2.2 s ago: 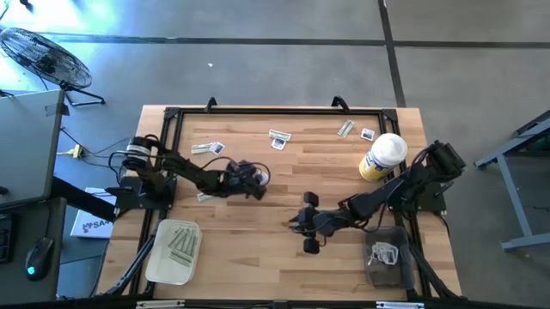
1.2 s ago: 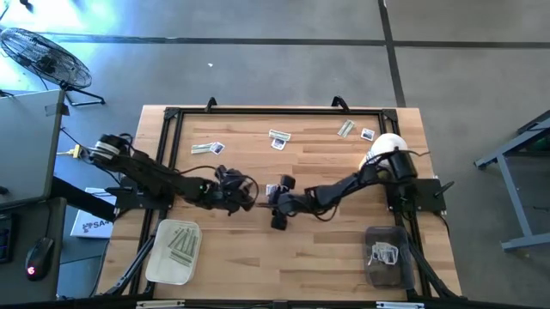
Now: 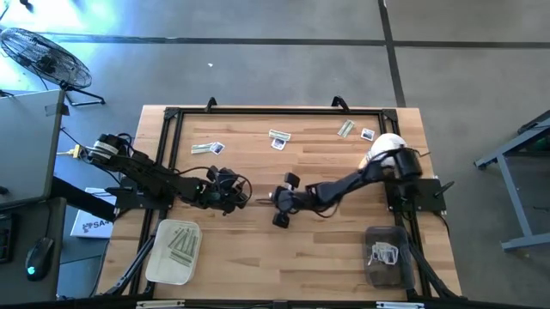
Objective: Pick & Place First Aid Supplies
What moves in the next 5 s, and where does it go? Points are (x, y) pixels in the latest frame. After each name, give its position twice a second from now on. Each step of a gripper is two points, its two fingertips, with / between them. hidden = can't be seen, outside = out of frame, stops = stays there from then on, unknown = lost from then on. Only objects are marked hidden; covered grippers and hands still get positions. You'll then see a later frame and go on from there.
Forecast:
small square wipe packet: (274, 196) hidden hidden hidden hidden hidden (388, 253) stops
small square wipe packet: (278, 143) (278, 143) (278, 143) (278, 143) (278, 143) (278, 143) (278, 143) (278, 143) (278, 143) (277, 145) (272, 162)
robot's right gripper: (270, 199)/(270, 199) (294, 231)/(294, 231) (364, 255)/(364, 255) (374, 243)/(374, 242) (373, 245)/(373, 245) (381, 253)/(383, 249) (352, 250)/(355, 243) (291, 208)/(292, 202) (272, 159)/(276, 154) (276, 150)/(279, 146) (272, 172)/(274, 168)

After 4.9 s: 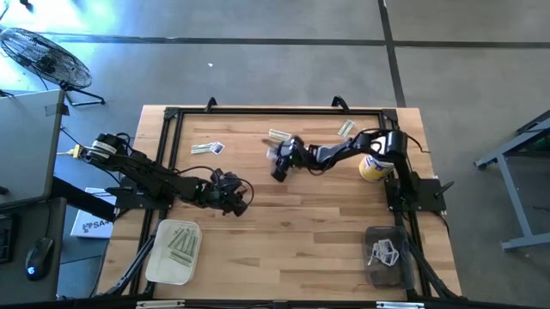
small square wipe packet: (273, 154) (266, 197) (272, 209) (272, 209) (281, 216) (311, 241) (354, 247) (380, 250) (380, 250) hidden (380, 250)
robot's left gripper: (243, 184)/(247, 190) (243, 185)/(247, 191) (243, 186)/(247, 192) (244, 186)/(248, 192) (249, 189)/(253, 195) stops
robot's right gripper: (273, 163)/(276, 158) (271, 203)/(273, 198) (273, 215)/(274, 209) (279, 214)/(279, 210) (285, 219)/(285, 219) (318, 249)/(318, 249) (388, 262)/(388, 262) (391, 254)/(391, 254) (389, 264)/(391, 260) (340, 231)/(341, 227) (322, 154)/(324, 150)

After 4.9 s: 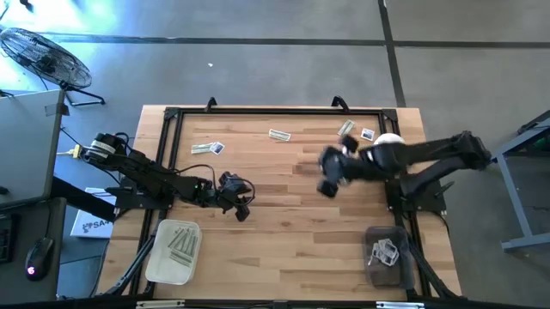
robot's right gripper: (319, 166)/(321, 163) (330, 136)/(333, 134) (336, 135)/(339, 133) (335, 134)/(340, 130) (336, 133)/(339, 131) (338, 135)/(342, 132) (338, 135)/(342, 132) (329, 136)/(333, 134) (335, 132)/(339, 131) (335, 134)/(339, 134) (332, 138)/(332, 138)

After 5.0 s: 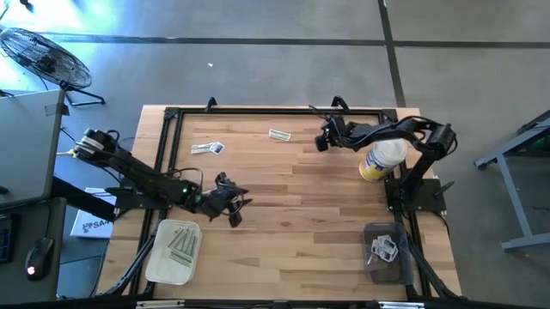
robot's left gripper: (250, 192)/(252, 199) (246, 192)/(249, 200) (266, 203)/(268, 212) (282, 215)/(283, 224) (283, 219)/(282, 228) (285, 214)/(284, 224) (284, 221)/(284, 222) (245, 218)/(245, 218) (179, 253)/(179, 253) (171, 238)/(171, 238) (169, 239)/(169, 239)
robot's right gripper: (332, 138)/(332, 138) (307, 158)/(307, 158) (297, 205)/(297, 205) (292, 219)/(292, 219) (294, 222)/(294, 222) (291, 224)/(291, 224) (289, 218)/(289, 218) (290, 223)/(288, 215) (289, 214)/(288, 205) (289, 209)/(288, 200) (288, 207)/(288, 198)

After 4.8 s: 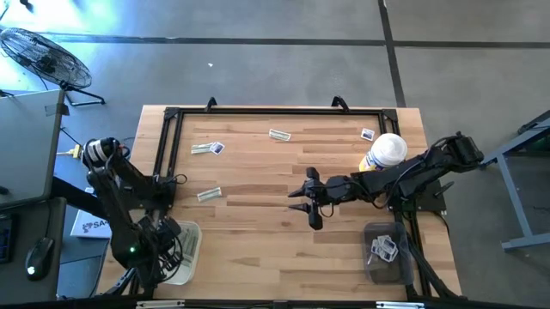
wrapped adhesive bandage: (209, 195) (209, 195) (209, 195) (209, 195) (209, 195) hidden hidden hidden hidden (228, 207) (228, 207)
robot's left gripper: (170, 240)/(170, 240) (171, 238)/(171, 239) (176, 244)/(179, 247) (188, 242)/(192, 247) (228, 203)/(231, 206) (219, 187)/(227, 192) (219, 189)/(227, 193) (222, 192)/(223, 192) (233, 203)/(233, 203) (231, 223)/(231, 223) (229, 214)/(232, 219)
robot's right gripper: (288, 207)/(288, 198) (289, 210)/(288, 201) (290, 216)/(290, 207) (290, 216)/(290, 207) (296, 232)/(294, 222) (301, 243)/(299, 233) (299, 235)/(297, 225) stops

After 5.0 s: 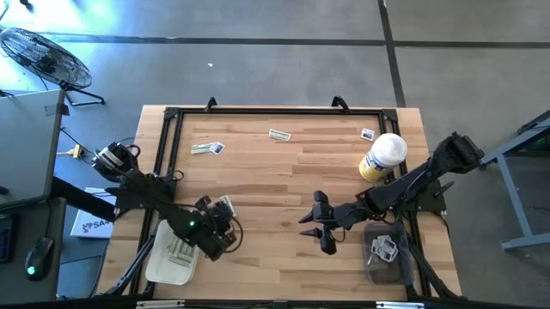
wrapped adhesive bandage: (228, 207) (228, 207) (229, 207) (232, 207) (223, 214) (202, 231) hidden hidden hidden (185, 243) (185, 243)
robot's left gripper: (228, 214)/(232, 219) (231, 210)/(234, 216) (232, 211)/(235, 217) (232, 214)/(232, 215) (234, 216)/(234, 216) (190, 247)/(190, 247) (183, 246)/(183, 246) (182, 249)/(183, 253) (202, 209)/(206, 217) (221, 166)/(228, 170) (217, 153)/(224, 155)

